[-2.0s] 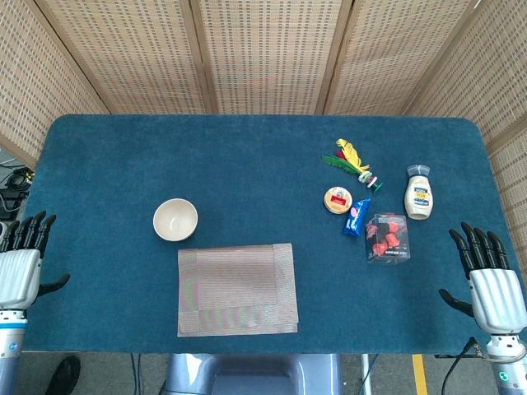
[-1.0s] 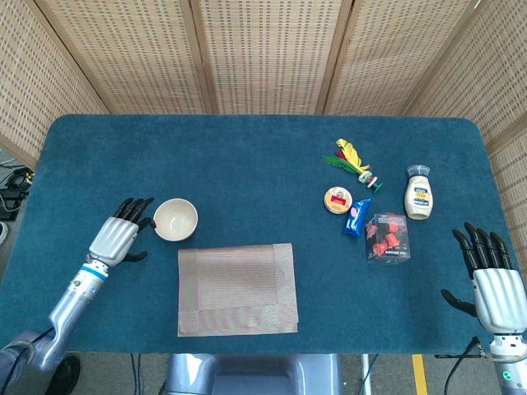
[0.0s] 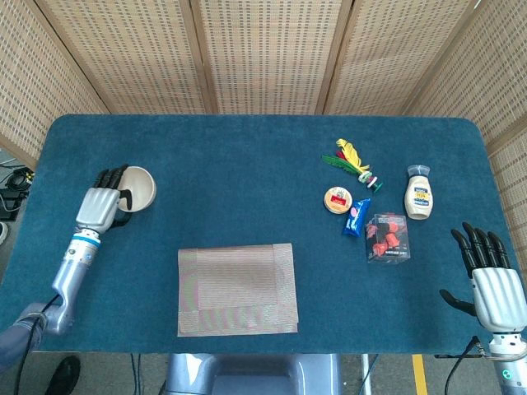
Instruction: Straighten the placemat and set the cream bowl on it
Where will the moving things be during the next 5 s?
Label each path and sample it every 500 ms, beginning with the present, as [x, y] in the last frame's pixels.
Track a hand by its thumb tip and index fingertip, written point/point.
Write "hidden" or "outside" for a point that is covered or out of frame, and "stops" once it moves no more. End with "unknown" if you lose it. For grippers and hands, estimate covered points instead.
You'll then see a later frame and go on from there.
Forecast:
cream bowl: [133, 189] [90, 194] [80, 203] stops
left robot hand: [129, 214]/[129, 207] [95, 216]/[91, 197] [97, 221]/[88, 169] [166, 287]/[176, 265] [178, 323]/[185, 314] [177, 331]/[186, 322] [179, 334]/[189, 325] [184, 331]/[191, 324] [186, 327]/[191, 322] [186, 323]/[189, 320] [193, 281]/[197, 274]

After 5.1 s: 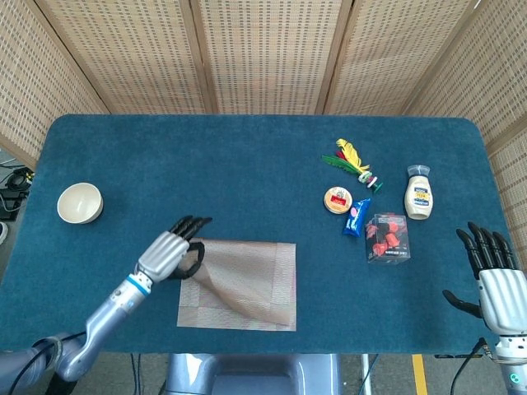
beige woven placemat: [238, 285] [231, 245] [219, 244] [219, 244] [219, 244] [219, 244] [219, 244] [219, 243] [217, 242] stops
left robot hand: [194, 271]/[199, 263] [161, 188]/[164, 178] [133, 205]/[124, 154] [85, 241]/[69, 180] [51, 270]/[31, 206] [52, 274]/[35, 210] [52, 273]/[35, 209] [51, 272]/[34, 208] [53, 271]/[35, 207] stops
right robot hand: [444, 291]/[457, 230] [441, 292]/[453, 230] [431, 295]/[439, 234] [388, 298]/[373, 246] [330, 297]/[296, 257] [299, 291]/[262, 258] [295, 287]/[260, 258] [291, 283]/[258, 258] [282, 276]/[254, 255] [277, 272]/[257, 257] [274, 270]/[268, 263]

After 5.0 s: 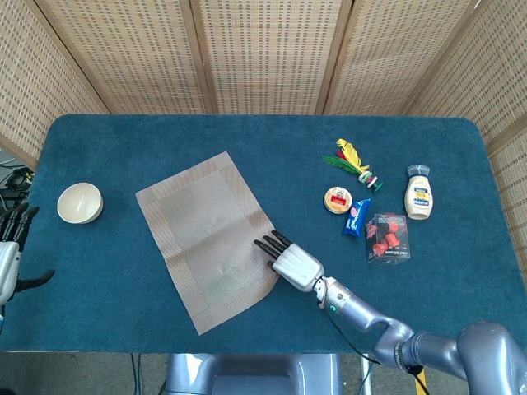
beige woven placemat: [214, 241] [231, 259] [268, 266] [273, 255] [275, 248] [277, 246] stops
left robot hand: [54, 272]/[38, 207] [58, 273]/[44, 210] [56, 273]/[42, 209] [55, 270]/[39, 207] [56, 269]/[40, 207] [84, 271]/[82, 215] [130, 273]/[149, 230] [179, 291]/[204, 267] [184, 295]/[207, 276] [192, 296]/[214, 279] [197, 295]/[218, 282]
right robot hand: [274, 270]/[268, 263] [292, 295]/[287, 290] [329, 264]/[324, 260] [322, 225]/[318, 221] [320, 204]/[305, 189] [358, 224]/[346, 187] [416, 267]/[423, 207] [426, 279]/[444, 218] stops

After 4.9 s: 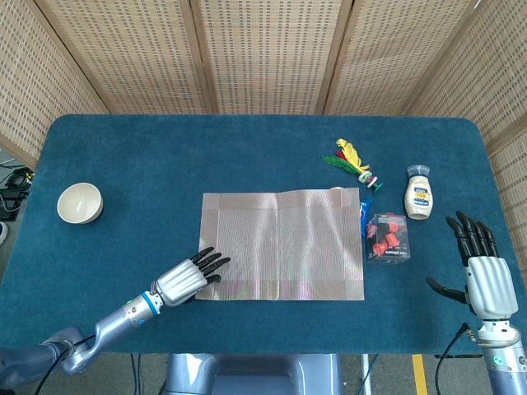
beige woven placemat: [280, 245] [281, 245] [281, 250] [263, 273] [253, 277] [249, 280] stops
left robot hand: [196, 295]/[219, 281] [202, 295]/[215, 286] [209, 306]/[217, 300] [189, 332]/[198, 330] [174, 323]/[182, 320] [169, 327]/[177, 323] [156, 331]/[195, 299] [99, 267]/[105, 212] [70, 251]/[68, 208] [75, 233]/[74, 214] [84, 221]/[84, 214]
right robot hand: [427, 278]/[447, 218] [426, 279]/[445, 218] [423, 280]/[443, 219] [419, 282]/[436, 222] [418, 283]/[435, 223] [418, 283]/[436, 222] [419, 282]/[436, 222] [418, 283]/[435, 223] [416, 284]/[431, 224] stops

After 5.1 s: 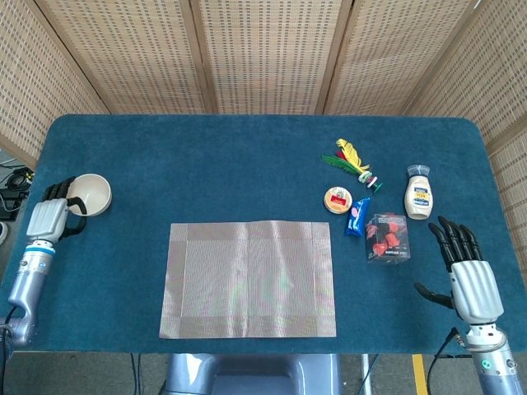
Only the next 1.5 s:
cream bowl: [88, 195] [166, 209] [243, 272] [246, 282]
left robot hand: [85, 219]/[85, 213] [155, 235]/[156, 228] [221, 287]/[226, 284] [221, 298]/[241, 276]
right robot hand: [415, 285]/[429, 224] [419, 283]/[435, 223] [424, 281]/[443, 220] [424, 281]/[443, 220]

